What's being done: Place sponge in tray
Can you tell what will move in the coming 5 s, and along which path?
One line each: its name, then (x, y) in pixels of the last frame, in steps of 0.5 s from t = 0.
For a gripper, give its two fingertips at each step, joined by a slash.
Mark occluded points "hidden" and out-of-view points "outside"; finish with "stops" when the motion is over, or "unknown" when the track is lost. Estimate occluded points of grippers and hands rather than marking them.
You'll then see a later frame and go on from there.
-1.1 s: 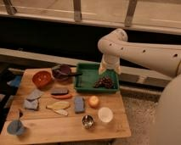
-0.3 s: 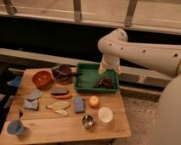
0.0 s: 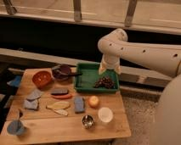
robot's right gripper: (102, 72)/(121, 72) (102, 72)/(121, 72) (102, 72)/(121, 72) (102, 72)/(120, 71) (89, 75)/(107, 72) (80, 86)/(97, 82) (76, 92)/(93, 87) (74, 97)/(91, 91) (70, 101)/(87, 95) (70, 102)/(85, 95) (74, 101)/(89, 94)

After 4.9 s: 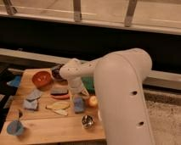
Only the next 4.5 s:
blue sponge: (79, 104) (79, 104) (81, 104) (82, 103) (86, 96) (92, 82) (93, 72) (92, 74) (90, 76) (88, 79)
robot's right gripper: (74, 100)/(89, 94) (74, 102)/(89, 96) (76, 104)/(88, 99) (81, 102)/(84, 101) (86, 94)/(87, 93) (93, 79)/(94, 79) (95, 68)/(96, 68) (95, 68)/(97, 68) (93, 70)/(95, 70) (88, 75)/(93, 75)

